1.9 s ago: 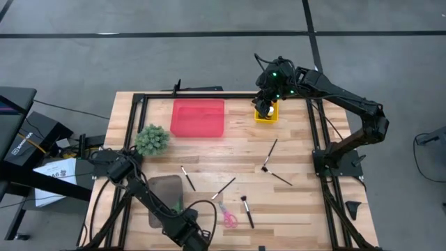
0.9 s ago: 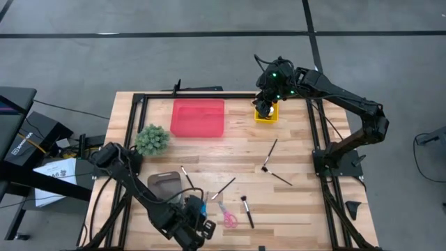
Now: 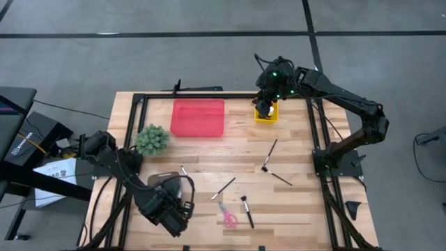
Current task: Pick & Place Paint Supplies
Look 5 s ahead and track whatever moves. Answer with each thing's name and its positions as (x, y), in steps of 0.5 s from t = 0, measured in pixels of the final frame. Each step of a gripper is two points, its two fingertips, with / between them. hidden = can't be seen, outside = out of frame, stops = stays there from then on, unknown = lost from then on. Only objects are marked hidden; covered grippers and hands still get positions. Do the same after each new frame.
robot's left gripper: (175, 202)/(176, 202) (172, 191)/(172, 191) (181, 183)/(181, 183) (185, 184)/(185, 184) (186, 180)/(186, 180) (205, 133)/(205, 133) (206, 127)/(207, 126) (196, 149)/(202, 148) (181, 155)/(187, 154) (178, 162)/(183, 161) (177, 164)/(183, 162)

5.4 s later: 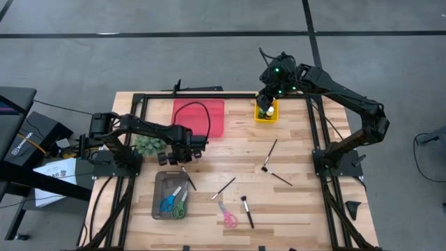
thin black paintbrush: (188, 178) (188, 178) (188, 178) (188, 178) (189, 179) (189, 179) (195, 172) (210, 153) (218, 127) (213, 106) (207, 108)
robot's left gripper: (177, 165)/(183, 164) (178, 166)/(183, 165) (179, 166)/(184, 165) (180, 169)/(184, 167) (182, 169)/(185, 168) (184, 166)/(184, 166) (190, 159)/(190, 159) (204, 141)/(204, 141) (218, 109)/(218, 109) (216, 94)/(216, 94) (221, 100)/(221, 100)
robot's right gripper: (255, 98)/(258, 94) (254, 99)/(258, 95) (254, 99)/(258, 94) (255, 99)/(258, 95) (255, 99)/(258, 95) (255, 100)/(258, 95) (255, 100)/(259, 96) (256, 101)/(259, 97) (256, 103)/(260, 100) (252, 110)/(258, 107) (251, 113)/(256, 111)

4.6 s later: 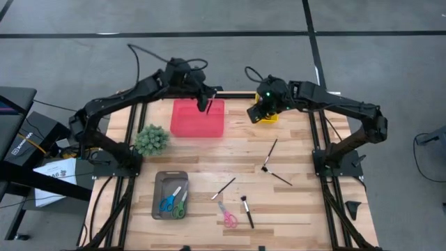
thin black paintbrush: (211, 103) (206, 109) (201, 119) (196, 121) (195, 122) (197, 123) (198, 129) stops
robot's left gripper: (217, 93)/(217, 93) (219, 105)/(219, 105) (212, 117)/(212, 117) (206, 121)/(206, 121) (205, 120)/(205, 120) (206, 116)/(206, 118) (204, 107)/(205, 111) (200, 109)/(201, 113) (196, 128)/(197, 132) (197, 134)/(197, 139) (201, 135)/(201, 139)
robot's right gripper: (252, 111)/(257, 108) (251, 115)/(257, 112) (251, 117)/(256, 113) (251, 116)/(256, 113) (251, 113)/(256, 110) (250, 110)/(255, 107) (246, 109)/(251, 107) (249, 107)/(255, 106) (253, 119)/(259, 118) (256, 138)/(262, 137) (270, 155)/(276, 151)

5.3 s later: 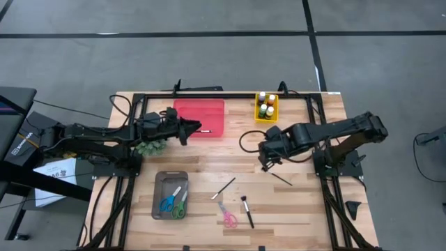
wide black paintbrush: (277, 176) (277, 176) (277, 176) (269, 179) (263, 184) (262, 186) (261, 187) stops
robot's left gripper: (200, 123)/(202, 125) (202, 127)/(203, 129) (202, 129)/(202, 130) (202, 128)/(202, 129) (202, 128)/(202, 129) (202, 130)/(202, 132) stops
robot's right gripper: (272, 153)/(278, 149) (264, 165)/(269, 162) (261, 174)/(266, 170) (258, 175)/(262, 172) (259, 174)/(260, 173) (255, 169)/(255, 169) (247, 179)/(250, 175) (245, 179)/(251, 173) (247, 183)/(252, 178) (249, 180)/(250, 179) (246, 179)/(246, 179)

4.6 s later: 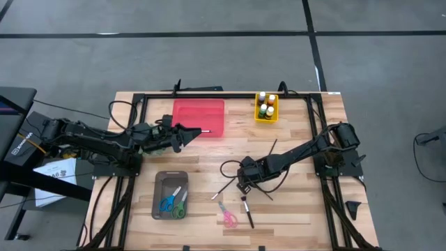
wide black paintbrush: (260, 188) (257, 186) (245, 165) (241, 155) (240, 155) (239, 155) (238, 156) (224, 139) (210, 122) (196, 120) (197, 121)
robot's left gripper: (202, 130)/(202, 132) (202, 133)/(202, 135) (217, 142)/(218, 146) (236, 148)/(237, 153) (238, 145)/(240, 149) (239, 145)/(239, 146) (238, 150)/(238, 150) (217, 141)/(217, 141) (209, 123)/(209, 124) (202, 119)/(202, 119) (203, 122)/(203, 122)
robot's right gripper: (249, 180)/(249, 180) (243, 176)/(243, 175) (233, 148)/(233, 148) (230, 138)/(230, 137) (230, 137)/(230, 137) (229, 138)/(230, 138) (228, 137)/(232, 132) (240, 141)/(244, 134) (242, 148)/(247, 141) (243, 152)/(248, 146) (243, 153)/(249, 147)

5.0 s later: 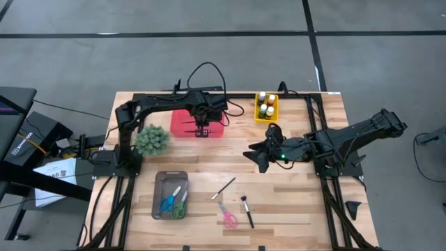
wide black paintbrush: (197, 121) (197, 121) (197, 125) (197, 129) stops
robot's left gripper: (203, 122)/(203, 122) (202, 121)/(202, 122) (201, 121)/(201, 123) (200, 111)/(201, 114) (211, 102)/(212, 106) (215, 114)/(217, 118) (216, 117)/(218, 121) (216, 118)/(218, 122) (216, 116)/(218, 120) (214, 107)/(216, 112) (211, 103)/(213, 108)
robot's right gripper: (243, 153)/(249, 147) (243, 153)/(249, 147) (244, 153)/(249, 147) (250, 154)/(257, 149) (265, 160)/(274, 157) (265, 167)/(275, 166) (262, 170)/(272, 170) (259, 170)/(269, 173) (253, 169)/(262, 175) (250, 166)/(259, 172) (254, 165)/(262, 171)

